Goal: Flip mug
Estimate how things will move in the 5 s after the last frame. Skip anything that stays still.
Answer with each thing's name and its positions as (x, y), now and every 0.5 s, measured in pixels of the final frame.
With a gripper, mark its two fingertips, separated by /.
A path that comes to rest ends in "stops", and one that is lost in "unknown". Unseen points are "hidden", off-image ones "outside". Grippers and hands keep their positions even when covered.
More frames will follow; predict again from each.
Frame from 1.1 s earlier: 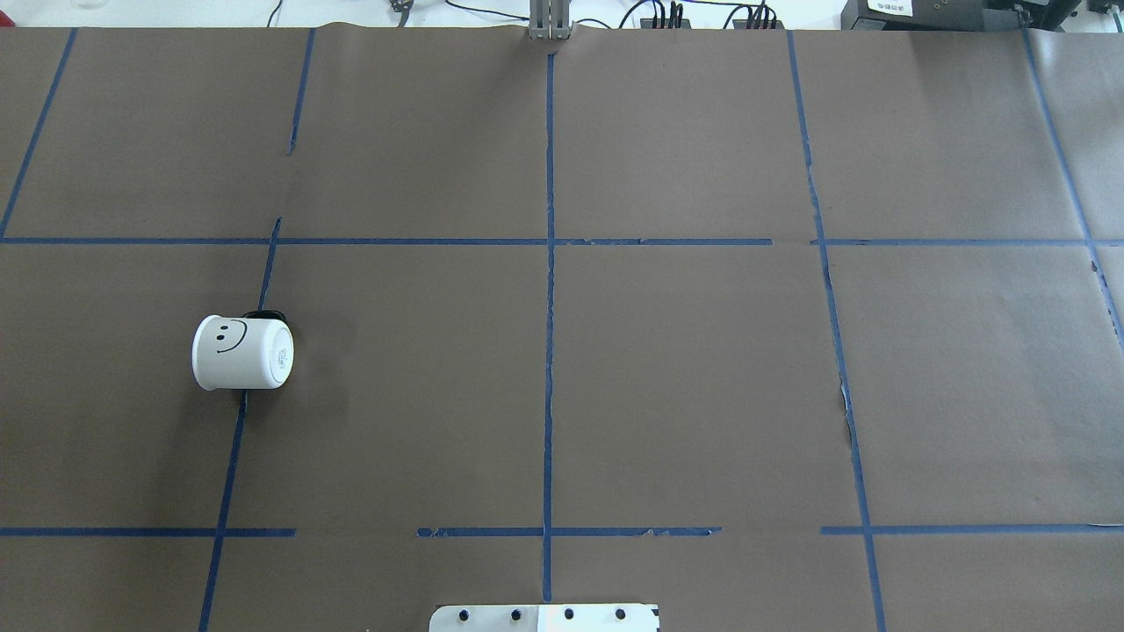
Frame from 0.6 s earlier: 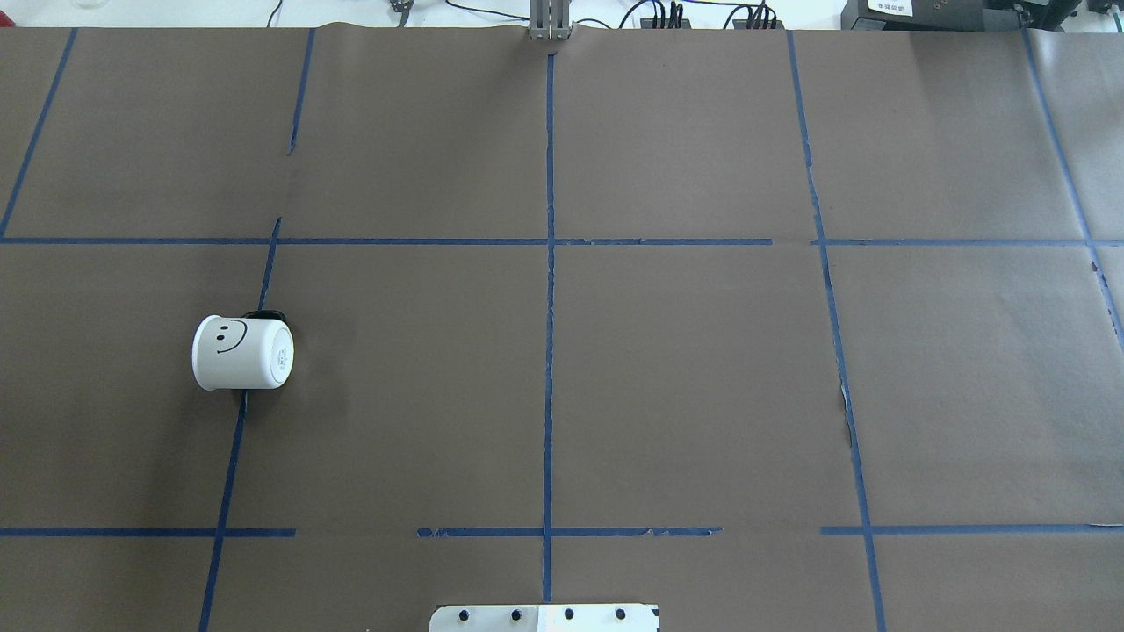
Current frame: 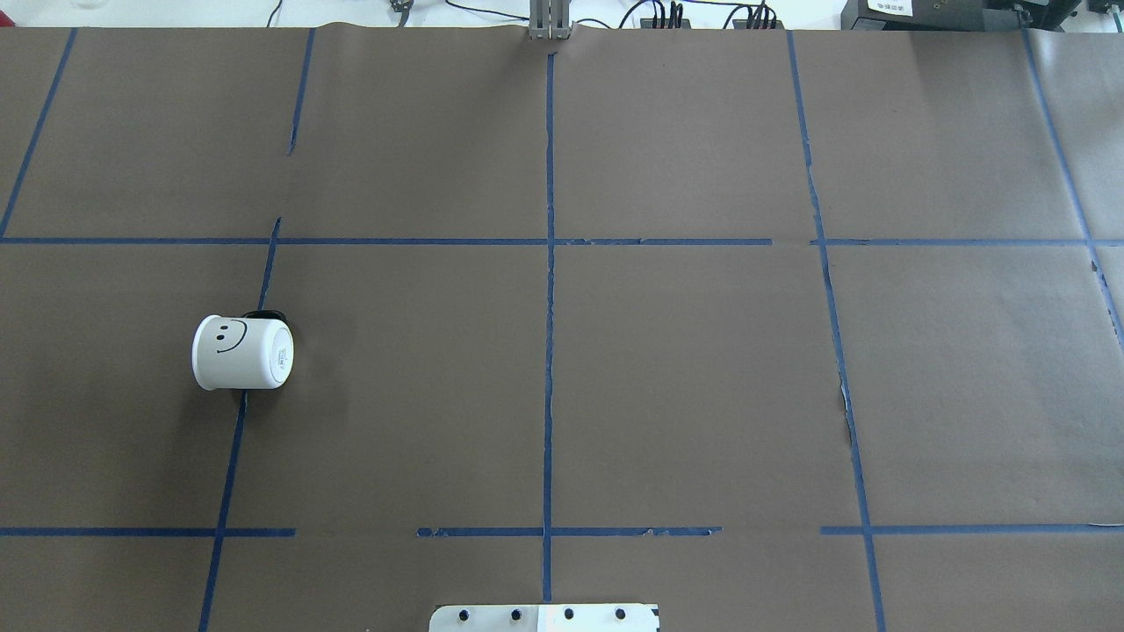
white smiley mug with black handle: (242, 351) (242, 351) (242, 351) (242, 351) (242, 351) (250, 352) (309, 321) (385, 290) (454, 273) (513, 271) (544, 303)
robot's left gripper: outside outside (65, 263)/(122, 253) (168, 313)/(204, 299) (212, 343)/(241, 331) (240, 352)/(255, 343) (310, 315)/(313, 313) (406, 256)/(407, 255) (488, 228)/(491, 226) (544, 251)/(547, 250) (570, 293)/(574, 291)

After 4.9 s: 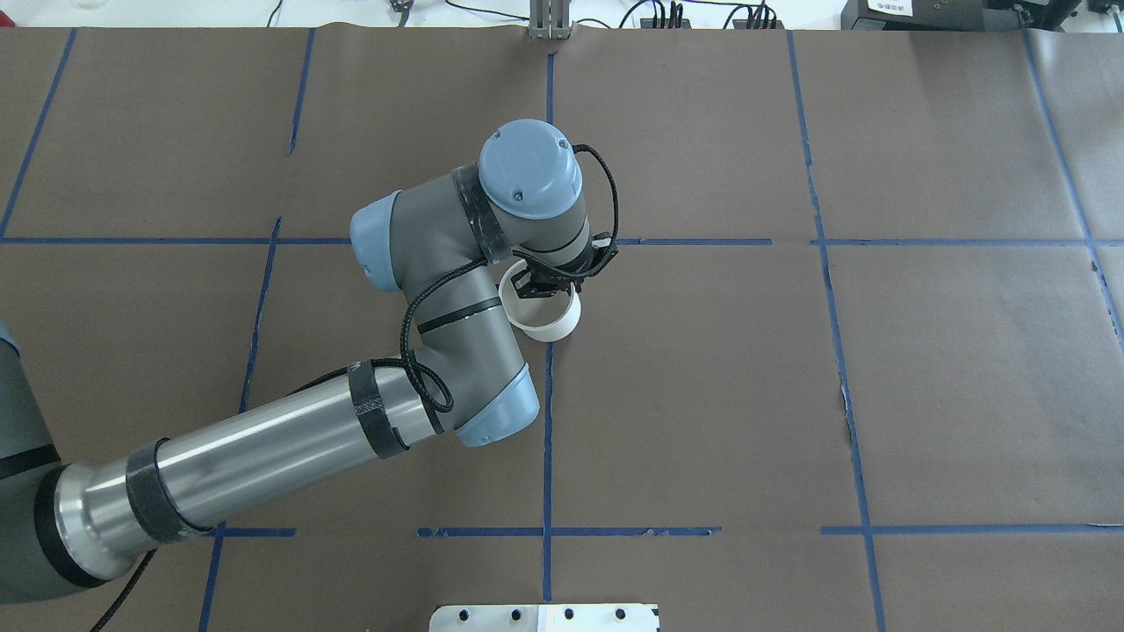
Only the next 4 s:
robot's left gripper: (567, 286)/(571, 284) (569, 309)/(597, 296) (507, 260)/(576, 231) (252, 148)/(325, 141) outside outside outside outside outside

